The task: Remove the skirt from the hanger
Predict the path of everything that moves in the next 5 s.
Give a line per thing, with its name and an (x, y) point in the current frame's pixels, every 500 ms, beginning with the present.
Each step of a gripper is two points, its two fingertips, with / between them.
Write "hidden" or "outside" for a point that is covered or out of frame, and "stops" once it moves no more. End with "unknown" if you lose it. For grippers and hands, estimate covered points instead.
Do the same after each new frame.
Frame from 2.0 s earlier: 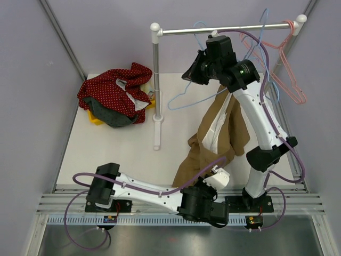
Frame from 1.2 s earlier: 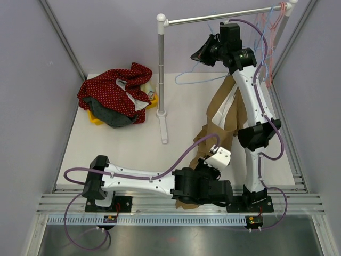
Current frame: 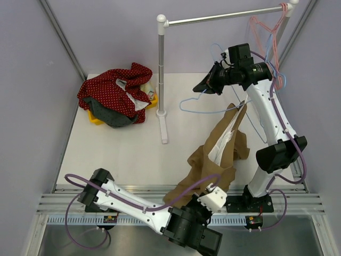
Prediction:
brown skirt: (213, 160) (218, 163) (219, 163) (218, 166) (214, 163) (211, 170) (211, 168) (172, 133) (168, 126) (174, 125) (182, 129)
blue wire hanger: (223, 85) (239, 105) (250, 99) (243, 98) (250, 60) (249, 46) (250, 52) (243, 68) (223, 87) (210, 78) (214, 65)
blue wire hanger: (251, 104) (264, 120) (259, 118) (238, 125) (235, 119) (235, 119) (235, 119) (232, 118) stops
blue wire hanger: (272, 72) (294, 101) (301, 121) (281, 127) (282, 94) (303, 52) (309, 53) (302, 66) (289, 149) (278, 158) (262, 159)
robot's left gripper: (199, 203)/(199, 203) (196, 204)/(196, 204) (209, 181)/(210, 181) (232, 162)/(232, 162) (224, 165)/(224, 165) (217, 170)/(217, 170) (212, 157)/(212, 157) (155, 104)/(155, 104) (165, 102)/(165, 102) (165, 91)/(165, 91) (165, 114)/(165, 114)
robot's right gripper: (195, 90)/(195, 90) (205, 104)/(205, 104) (224, 72)/(224, 72) (222, 64)/(222, 64) (232, 29)/(232, 29) (201, 27)/(201, 27) (198, 51)/(198, 51) (194, 74)/(194, 74) (190, 94)/(190, 94) (179, 74)/(179, 74) (161, 90)/(161, 90)

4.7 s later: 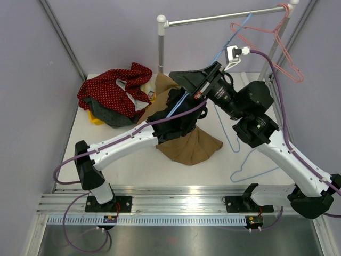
brown skirt: (178, 123) (185, 135) (188, 147) (173, 147) (144, 125) (127, 110) (128, 118) (128, 119) (126, 118) (123, 117) (123, 117)
blue wire hanger: (210, 69) (217, 61) (214, 64) (205, 81) (206, 82) (201, 77) (195, 65) (189, 56) (198, 56) (192, 57) (196, 58)
robot's left gripper: (172, 91)/(173, 91) (169, 131)/(169, 131) (165, 155)/(165, 155) (145, 123)/(145, 123) (107, 60)/(107, 60) (97, 71)/(114, 68) (94, 95)/(113, 89) (103, 102)/(122, 98) (103, 104)/(123, 100) (115, 93)/(138, 93) (170, 117)/(190, 128)
robot's right gripper: (171, 73)/(171, 73) (157, 95)/(157, 95) (187, 66)/(187, 66) (191, 88)/(191, 88) (186, 86)/(186, 86) (186, 83)/(186, 83) (182, 61)/(182, 61) (176, 58)/(176, 58) (173, 64)/(185, 68) (189, 78)/(205, 82) (225, 101)/(244, 104)

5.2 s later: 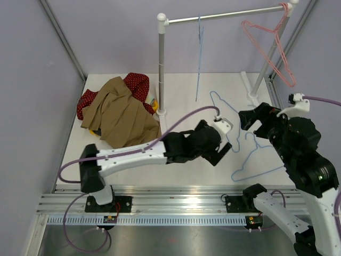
blue wire hanger: (200, 58) (198, 58) (192, 58) (201, 58) (191, 57) (198, 56) (194, 56) (199, 57) stops
blue wire hanger: (232, 118) (232, 118) (233, 117) (232, 118) (226, 121) (213, 143) (197, 162) (194, 164) stops
robot's left gripper: (204, 138)/(220, 153) (233, 142)/(248, 155) (223, 128)/(238, 135) (223, 131)/(237, 140) (209, 134)/(220, 140) (188, 167)/(199, 171) (169, 206)/(182, 213) (183, 193)/(195, 201) (187, 183)/(197, 190) (190, 187)/(199, 193) (191, 188)/(196, 190)
robot's right gripper: (241, 112)/(261, 117) (266, 125)/(286, 134) (261, 124)/(281, 132) (257, 122)/(276, 131) (257, 125)/(276, 133) (256, 127)/(273, 134) (257, 132)/(270, 138) (255, 132)/(268, 138) (256, 131)/(271, 137) (256, 131)/(271, 137) (253, 132)/(269, 138)

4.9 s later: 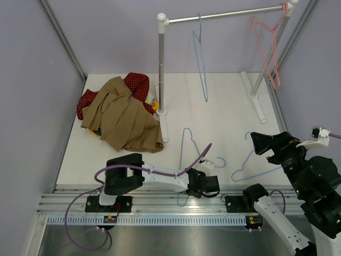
blue wire hanger: (194, 164) (189, 163) (192, 133) (180, 96) (184, 65) (197, 58) (189, 58) stops
robot's left gripper: (191, 187)/(196, 190) (189, 186)/(189, 186) (196, 162)/(196, 162) (182, 126)/(182, 126) (197, 85)/(198, 85) (203, 71)/(203, 71) (197, 69)/(197, 69) (184, 91)/(200, 85) (211, 136)/(227, 143) (242, 169)/(248, 173) (242, 177)/(242, 177)
robot's right gripper: (253, 132)/(269, 138) (252, 131)/(269, 137) (260, 128)/(278, 134) (260, 126)/(277, 132) (258, 127)/(276, 133) (259, 130)/(277, 136) (261, 132)/(279, 138) (281, 120)/(304, 127) (275, 107)/(300, 114) (277, 107)/(302, 115) (273, 108)/(297, 116)

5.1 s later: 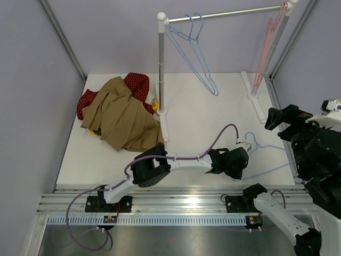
blue wire hanger: (262, 159) (261, 160) (251, 163) (220, 177) (220, 177) (220, 176) (219, 175) (215, 171) (196, 154) (176, 147) (179, 145)
robot's left gripper: (241, 176)/(241, 176) (235, 174)/(235, 174) (215, 182)/(215, 182) (166, 201)/(166, 201) (179, 171)/(199, 180) (204, 162)/(218, 176) (205, 164)/(214, 174) (204, 168)/(204, 168) (185, 145)/(185, 145) (158, 139)/(158, 139) (162, 136)/(162, 136)
robot's right gripper: (272, 108)/(296, 116) (269, 110)/(294, 118) (270, 110)/(294, 118) (264, 109)/(287, 117) (263, 110)/(285, 117) (266, 110)/(289, 118) (265, 111)/(288, 118) (264, 111)/(287, 118) (209, 109)/(225, 104) (198, 125)/(204, 119) (198, 132)/(201, 129)

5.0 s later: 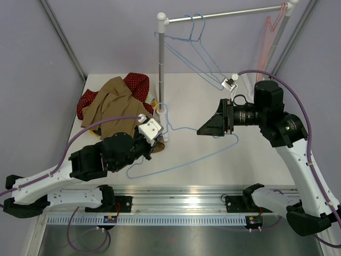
blue wire hanger: (178, 145) (180, 143) (177, 145) (181, 141) (193, 122) (211, 89) (254, 63) (250, 48) (244, 46) (240, 47) (236, 48)
robot's left gripper: (162, 137)/(162, 137) (164, 135)/(164, 135) (160, 137)/(160, 137) (164, 133)/(164, 133) (166, 124)/(166, 124) (135, 118)/(155, 132) (127, 129)/(146, 140) (131, 139)/(148, 149) (128, 140)/(146, 150) stops
robot's right gripper: (198, 132)/(201, 129) (198, 131)/(202, 127) (194, 118)/(198, 115) (193, 124)/(195, 123) (194, 126)/(194, 126) (216, 94)/(216, 94) (268, 57)/(268, 57) (247, 46)/(247, 46) (234, 45)/(234, 45) (230, 52)/(243, 52) (232, 57)/(256, 59)

